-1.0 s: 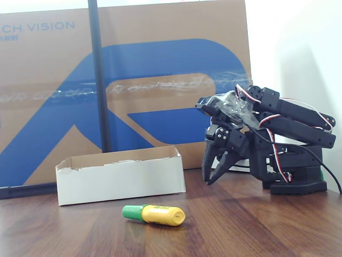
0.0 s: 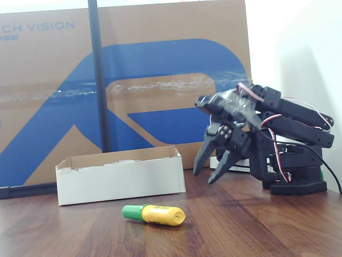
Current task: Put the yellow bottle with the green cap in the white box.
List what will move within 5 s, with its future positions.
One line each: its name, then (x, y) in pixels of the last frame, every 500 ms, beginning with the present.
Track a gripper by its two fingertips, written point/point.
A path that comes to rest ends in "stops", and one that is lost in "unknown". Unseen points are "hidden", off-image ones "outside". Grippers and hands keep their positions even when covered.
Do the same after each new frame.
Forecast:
robot gripper: (195, 175)/(209, 183) (195, 167)/(211, 174) (195, 160)/(212, 165) (178, 161)/(195, 165) (162, 174)/(182, 176) (148, 187)/(171, 187) (137, 196)/(161, 196) (126, 205)/(152, 204) (126, 212)/(152, 209) (134, 218)/(158, 212) (142, 224)/(164, 215)

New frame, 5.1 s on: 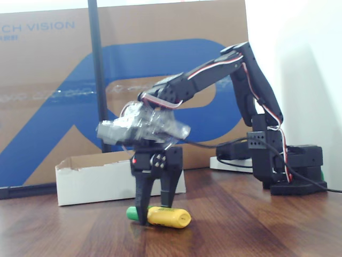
yellow bottle with green cap: (160, 216) (153, 196) (147, 175) (140, 152) (127, 119) hidden hidden hidden hidden hidden hidden
robot gripper: (143, 225)/(166, 215) (137, 203)/(159, 195) (131, 181)/(152, 174) (124, 156)/(144, 153) (113, 120)/(131, 126) (114, 120)/(131, 128) (114, 120)/(131, 130) (115, 119)/(130, 132) (137, 129)/(146, 137) (159, 139)/(162, 141) (179, 158)/(183, 160)

